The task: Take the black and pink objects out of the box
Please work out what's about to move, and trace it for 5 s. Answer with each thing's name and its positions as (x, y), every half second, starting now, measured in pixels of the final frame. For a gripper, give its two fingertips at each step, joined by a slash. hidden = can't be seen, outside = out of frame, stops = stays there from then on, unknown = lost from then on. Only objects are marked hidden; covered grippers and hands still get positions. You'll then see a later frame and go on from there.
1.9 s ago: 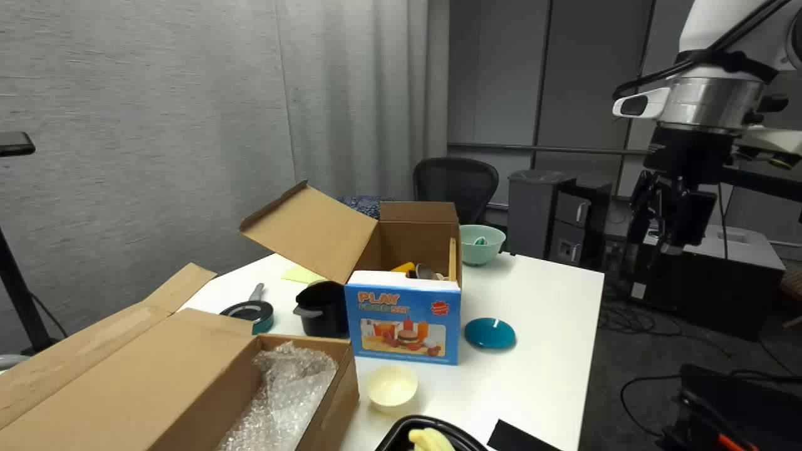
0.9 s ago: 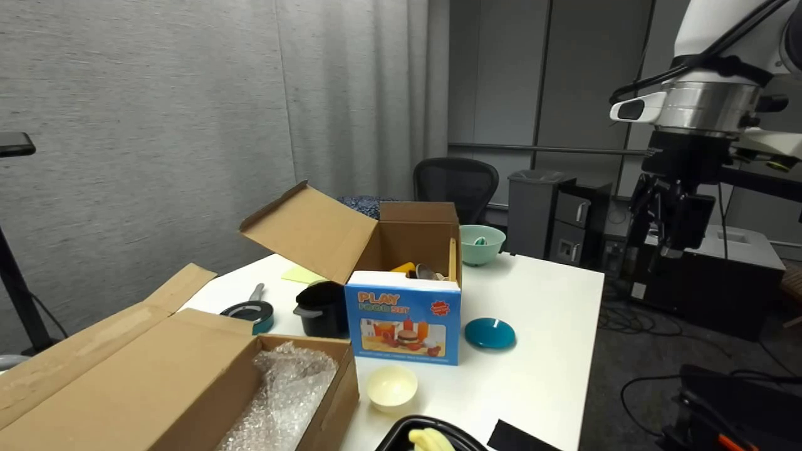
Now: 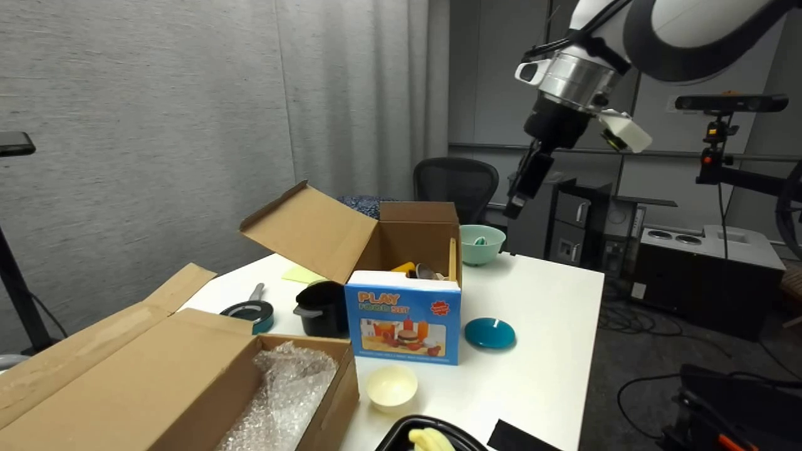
gripper: (513, 198)/(510, 216) (501, 201)/(495, 220) (489, 205)/(485, 227) (457, 213)/(451, 237) (426, 248)/(410, 266) (419, 235)/(400, 251) (418, 237)/(400, 253) (415, 251)/(397, 268) (401, 285)/(385, 306) (381, 286)/(370, 302) (384, 283)/(382, 285)

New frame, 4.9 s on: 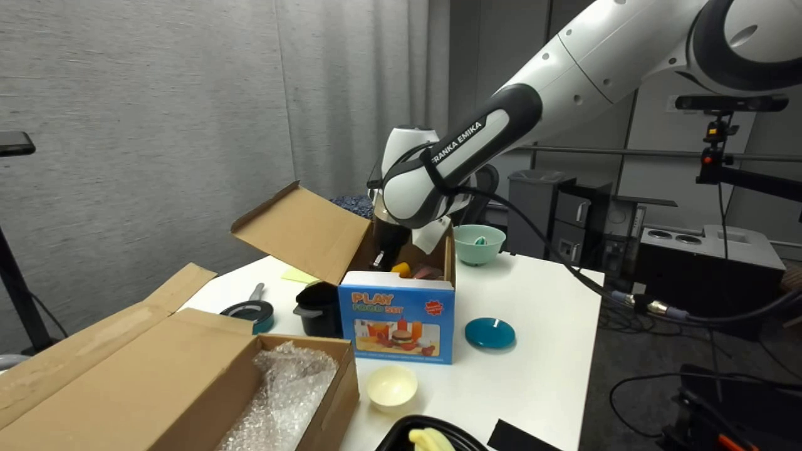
black toy frying pan: hidden hidden hidden hidden hidden hidden hidden (400, 248) (378, 242) (356, 236) (329, 266)
pink toy food in plastic bag: (424, 273) (424, 273) (423, 273) (423, 272) (422, 271) (419, 268) (410, 254) (401, 240) (376, 234) (351, 229) (315, 258)
gripper: (383, 284)/(378, 290) (380, 275)/(380, 275) (379, 252)/(379, 252) (389, 269)/(380, 280) (395, 295)/(386, 316) (391, 300)/(386, 311) (389, 291)/(388, 292) (377, 263)/(377, 263) (356, 235)/(356, 235) (327, 242)/(327, 242) (290, 282)/(290, 282)

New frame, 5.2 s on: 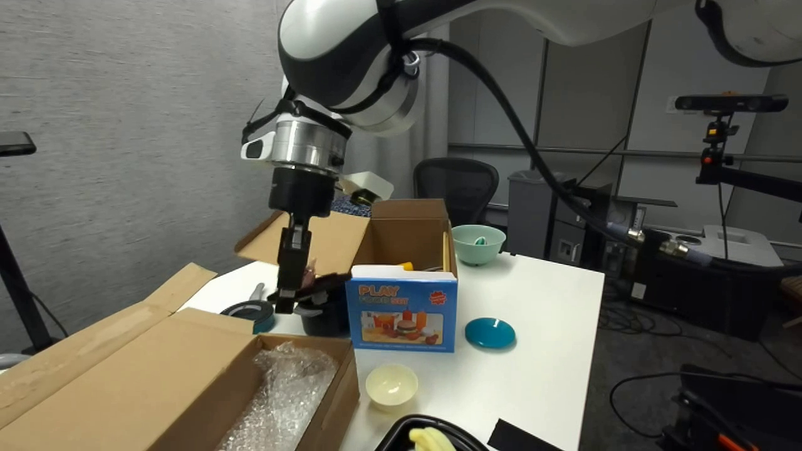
black toy frying pan: (318, 287) (308, 322) (384, 356) (466, 390) (549, 423) stops
pink toy food in plastic bag: (301, 278) (296, 313) (339, 309) (385, 302) (431, 294) (422, 348) (432, 371) (443, 392) (455, 412) stops
gripper: (285, 312)/(285, 312) (293, 351)/(293, 351) (326, 343)/(326, 343) (397, 289)/(397, 289) (422, 278)/(422, 278) (408, 339)/(408, 339) (403, 338)/(403, 338) (375, 307)/(374, 324) (376, 289)/(370, 318) (382, 292)/(376, 321) (393, 289)/(393, 319)

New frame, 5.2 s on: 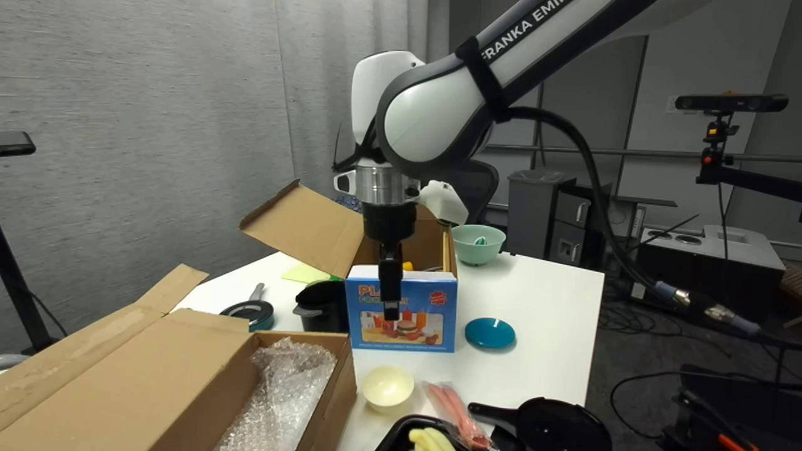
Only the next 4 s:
blue play food box: (393, 276) (395, 267) (395, 260) stops
gripper: (392, 287)/(392, 317) (398, 296)/(399, 326) (396, 276)/(398, 304) (375, 284)/(384, 314) (343, 315)/(366, 347) (357, 260)/(385, 287) (360, 236)/(371, 264) (358, 246)/(350, 280) (376, 231)/(369, 265)

